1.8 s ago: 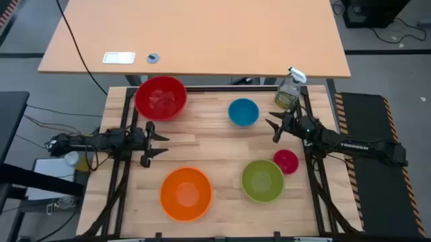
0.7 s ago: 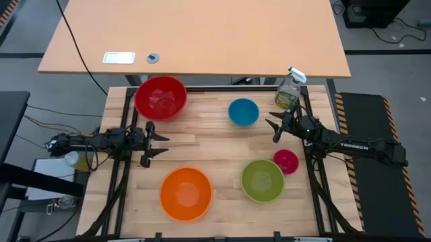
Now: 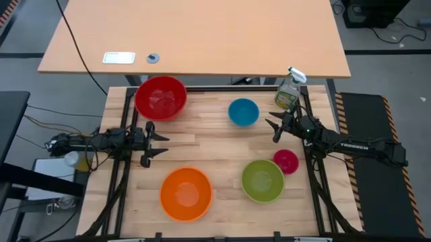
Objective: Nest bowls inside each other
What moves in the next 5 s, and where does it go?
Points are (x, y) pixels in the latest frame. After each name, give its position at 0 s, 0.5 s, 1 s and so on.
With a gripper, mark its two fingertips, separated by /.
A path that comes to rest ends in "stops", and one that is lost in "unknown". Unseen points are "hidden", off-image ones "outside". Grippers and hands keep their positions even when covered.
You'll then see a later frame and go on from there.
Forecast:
robot's left gripper: (169, 141)/(168, 150) (169, 140)/(168, 149) (165, 135)/(164, 145) (148, 125)/(142, 132) (146, 119)/(140, 124) (146, 113)/(141, 118) (157, 117)/(155, 121) (160, 126)/(163, 131) (173, 154)/(178, 161) (177, 160)/(183, 170) (176, 170)/(179, 177)
robot's right gripper: (265, 118)/(269, 113) (265, 118)/(269, 113) (265, 118)/(269, 113) (267, 111)/(271, 106) (283, 95)/(281, 95) (282, 95)/(279, 96) (259, 96)/(258, 97) (235, 111)/(237, 109) stops

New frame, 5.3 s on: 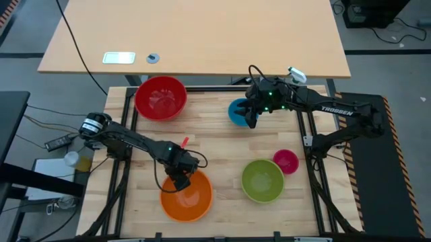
red bowl: (161, 98) (161, 98) (161, 98) (161, 98) (164, 100) (167, 102) stops
orange bowl: (187, 194) (190, 184) (181, 131) (164, 99) (166, 100) (168, 101) stops
robot's left gripper: (177, 175)/(177, 176) (177, 166)/(177, 166) (165, 119)/(165, 119) (147, 89)/(147, 89) (143, 88)/(143, 88) (148, 93)/(148, 93) (149, 91)/(156, 96) (153, 86)/(162, 92) (206, 123)/(211, 132) (220, 147)/(226, 157) (215, 147)/(220, 157)
robot's right gripper: (234, 112)/(236, 106) (233, 113)/(235, 107) (233, 114)/(235, 109) (231, 110)/(233, 105) (231, 109)/(234, 104) (230, 108)/(233, 103) (230, 108)/(233, 103) (233, 115)/(235, 109) (255, 138)/(256, 132) (263, 159)/(263, 153) (264, 166)/(264, 160)

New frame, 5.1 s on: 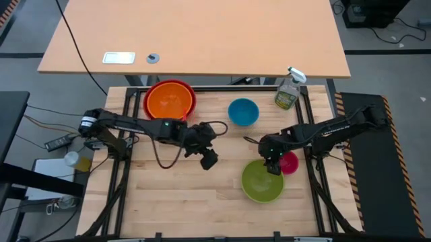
green bowl: (263, 181) (263, 180) (249, 169) (229, 155) (188, 125) (169, 108) (171, 99) (180, 98) (181, 100) (179, 103) (176, 104)
robot's left gripper: (213, 145)/(218, 154) (204, 132)/(210, 141) (204, 130)/(209, 140) (189, 109)/(195, 120) (170, 101)/(178, 111) (165, 104)/(173, 113) (143, 99)/(153, 103) (157, 94)/(169, 97) (161, 97)/(172, 101) (168, 100)/(168, 100) (155, 89)/(155, 89)
robot's right gripper: (264, 166)/(265, 160) (262, 167)/(263, 163) (260, 168)/(260, 168) (229, 141)/(229, 140) (188, 110)/(189, 110) (173, 93)/(174, 93) (179, 87)/(179, 87) (191, 87)/(192, 86) (189, 92)/(189, 91) (187, 93)/(189, 91) (200, 88)/(206, 81)

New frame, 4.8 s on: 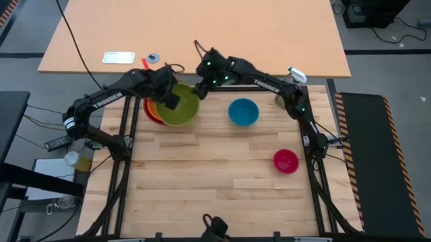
robot's left gripper: (162, 95)/(162, 95) (154, 89)/(154, 89) (159, 94)/(160, 95) (156, 91)/(164, 96) (156, 84)/(166, 91) (175, 86)/(183, 94) (200, 102)/(207, 110) (204, 110)/(212, 117) stops
robot's right gripper: (193, 91)/(199, 85) (209, 86)/(214, 78) (209, 95)/(214, 87) (210, 95)/(215, 86) (213, 94)/(218, 86) (221, 96)/(225, 88) (239, 103)/(245, 97) (252, 108)/(259, 103) (252, 108)/(257, 103) (251, 110)/(253, 109) (249, 108)/(249, 108)

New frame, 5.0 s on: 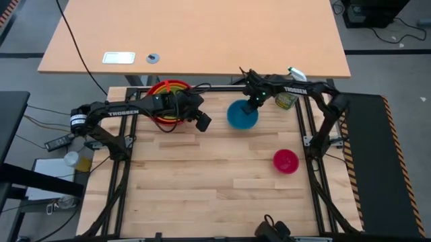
blue bowl: (242, 115) (240, 112) (228, 116) (221, 118) (213, 119) (204, 117) (189, 100) (174, 95) (168, 96) (170, 101) (172, 104)
robot's left gripper: (203, 113)/(211, 120) (202, 114)/(211, 119) (206, 114)/(215, 117) (207, 117)/(214, 120) (206, 120)/(207, 120) (200, 113)/(201, 114) (181, 93)/(182, 93) (160, 93)/(161, 93) (159, 91)/(161, 91) (164, 98)/(164, 98) (162, 98)/(169, 103)
robot's right gripper: (249, 108)/(249, 108) (247, 106)/(247, 106) (235, 109)/(235, 109) (223, 114)/(223, 113) (216, 115)/(220, 112) (225, 99)/(230, 96) (235, 94)/(241, 91) (234, 96)/(240, 92) (230, 101)/(236, 97) (228, 106)/(233, 102) (228, 106)/(234, 103)

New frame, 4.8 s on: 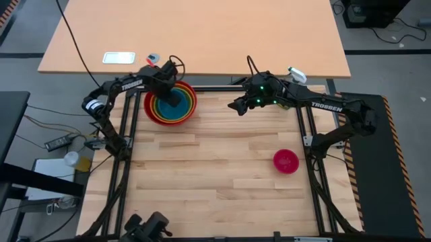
small pink bowl: (286, 161) (286, 161) (286, 161) (286, 161) (286, 161) (284, 162) (274, 157) (258, 139) (241, 121) (229, 110) (226, 109)
robot's left gripper: (165, 98)/(169, 100) (159, 93)/(169, 100) (157, 83)/(168, 89) (182, 97)/(191, 106) (187, 108)/(196, 117) (187, 108)/(196, 117) (187, 107)/(196, 116) (200, 121)/(209, 130) (211, 117)/(222, 125) (210, 106)/(222, 113) (213, 106)/(218, 109)
robot's right gripper: (228, 106)/(234, 102) (234, 112)/(240, 107) (234, 111)/(239, 107) (268, 142)/(271, 134) (283, 156)/(283, 149) (282, 153)/(282, 150) (281, 156)/(281, 155) (265, 142)/(265, 141) (242, 110)/(243, 110) (238, 109)/(238, 109) (235, 107)/(236, 106)

